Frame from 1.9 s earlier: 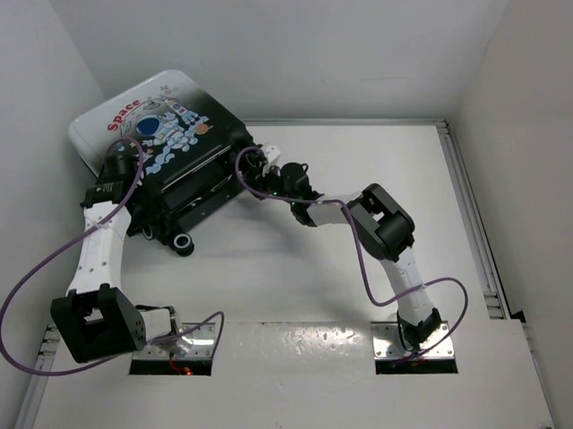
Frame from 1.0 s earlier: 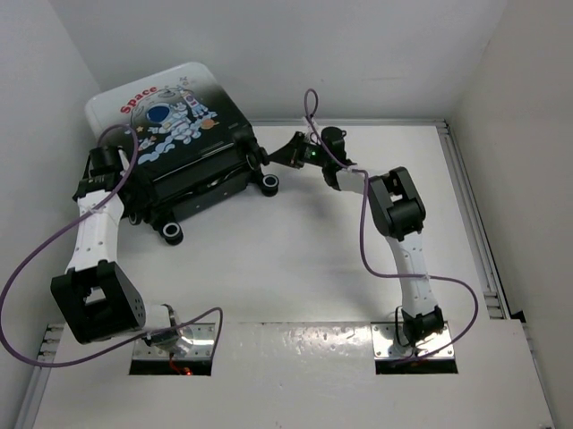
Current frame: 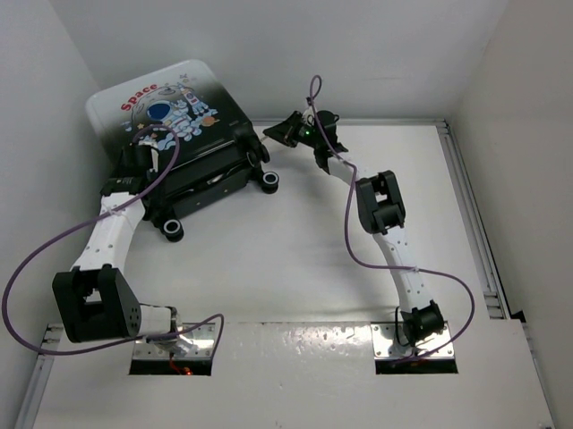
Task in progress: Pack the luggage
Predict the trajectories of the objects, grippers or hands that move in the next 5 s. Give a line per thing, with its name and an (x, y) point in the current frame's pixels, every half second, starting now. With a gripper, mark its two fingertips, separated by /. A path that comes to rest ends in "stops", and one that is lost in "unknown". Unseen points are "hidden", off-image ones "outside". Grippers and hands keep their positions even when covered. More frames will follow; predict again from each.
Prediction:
space-themed suitcase: (178, 147) (181, 147) (183, 147) (186, 147) (187, 147) (187, 147) (193, 147) (214, 146) (224, 153) (226, 157) (227, 157)
robot's left gripper: (135, 203)/(157, 203) (138, 202)/(161, 204) (146, 205)/(170, 214) (157, 218)/(185, 234) (158, 174)/(193, 182) (70, 165)/(106, 149) (95, 202)/(122, 185) (122, 182)/(150, 172) (107, 164)/(138, 153) (143, 131)/(178, 137) (185, 159)/(217, 171)
robot's right gripper: (267, 131)/(267, 131) (264, 126)/(265, 126) (266, 120)/(267, 120) (297, 140)/(309, 143) (285, 145)/(290, 148) (271, 161)/(275, 163) (272, 169)/(276, 171) (290, 191)/(292, 192) (286, 223)/(289, 223) (282, 223)/(295, 213) (300, 226)/(315, 211)

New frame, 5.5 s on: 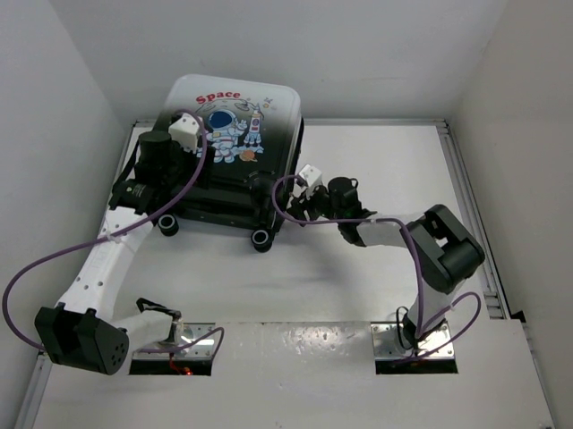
space-themed suitcase: (227, 157) (227, 157) (227, 157) (227, 157) (227, 157) (227, 157) (227, 157) (227, 157) (217, 158) (197, 159) (194, 161)
robot's left gripper: (179, 159)/(212, 170) (182, 162)/(215, 172) (187, 165)/(220, 177) (202, 169)/(230, 187) (215, 176)/(236, 197) (216, 177)/(237, 196) (216, 177)/(237, 196) (216, 177)/(237, 196) (224, 192)/(245, 212) (196, 207)/(223, 222) (176, 217)/(200, 234)
robot's right gripper: (288, 209)/(300, 195) (290, 197)/(297, 188) (297, 190)/(298, 189) (295, 191)/(301, 173) (309, 207)/(307, 199) (305, 212)/(302, 203) (295, 202)/(293, 193) (289, 206)/(288, 202) (286, 205)/(286, 205) (236, 223)/(236, 222) (230, 227)/(230, 226)

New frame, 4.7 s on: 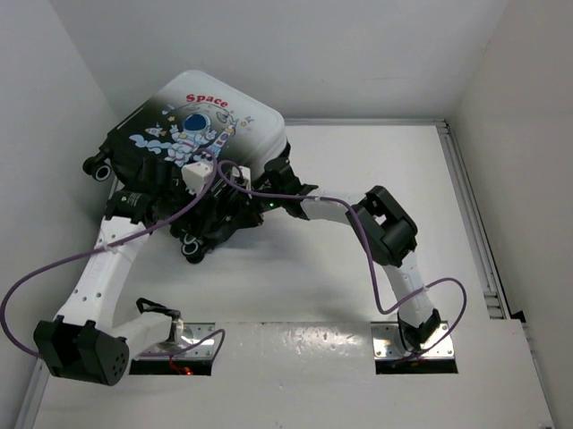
space-themed suitcase: (194, 161) (194, 161) (195, 159) (198, 155) (221, 160) (239, 162) (250, 147) (252, 133) (249, 130) (227, 140) (200, 148)
robot's left gripper: (182, 212)/(209, 228) (187, 222)/(200, 231) (182, 219)/(195, 229) (169, 208)/(180, 220) (169, 208)/(177, 223) (165, 206)/(178, 222) (170, 201)/(188, 210) (159, 187)/(174, 192) (138, 161)/(169, 165) (127, 151)/(160, 160) (170, 185)/(189, 206)
robot's right gripper: (229, 227)/(229, 226) (234, 223)/(234, 222) (271, 183)/(272, 182) (292, 160)/(292, 159) (308, 193)/(309, 193) (306, 223)/(307, 223) (333, 199)/(333, 198) (328, 150)/(329, 149) (321, 124)/(322, 124) (301, 154)/(302, 154) (240, 198)/(240, 198)

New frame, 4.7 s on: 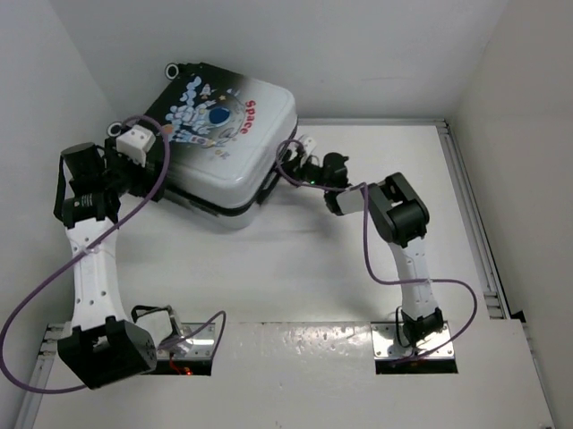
space-themed suitcase: (213, 145) (191, 150) (201, 141) (201, 146) (187, 151) (173, 152) (178, 146) (177, 146) (176, 146) (176, 147) (191, 160)
robot's left gripper: (139, 164)/(169, 179) (197, 194)/(209, 216) (243, 181)/(252, 197) (264, 173)/(276, 186) (209, 164)/(242, 178) (206, 193)/(230, 215) (236, 215)/(249, 232) (238, 203)/(253, 218) (238, 193)/(250, 202) (240, 196)/(244, 199) (217, 233)/(219, 237)
robot's right gripper: (274, 169)/(274, 168) (251, 185)/(252, 185) (272, 166)/(272, 166) (278, 158)/(279, 158) (253, 179)/(254, 179) (239, 186)/(239, 185) (256, 164)/(257, 164) (258, 164)/(258, 164) (258, 165)/(258, 165) (258, 166)/(259, 166) (276, 186)/(276, 186)

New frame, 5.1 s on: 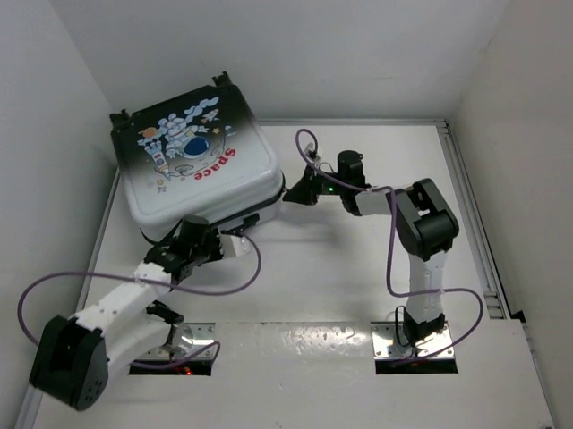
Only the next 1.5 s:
space-themed suitcase: (197, 164) (213, 158) (209, 147) (209, 147)
robot's left gripper: (211, 242)/(212, 246) (211, 235)/(211, 239) (212, 217)/(215, 246) (224, 124)/(248, 154)
robot's right gripper: (285, 196)/(285, 196) (294, 186)/(294, 186) (297, 167)/(301, 162) (331, 143)/(349, 130)

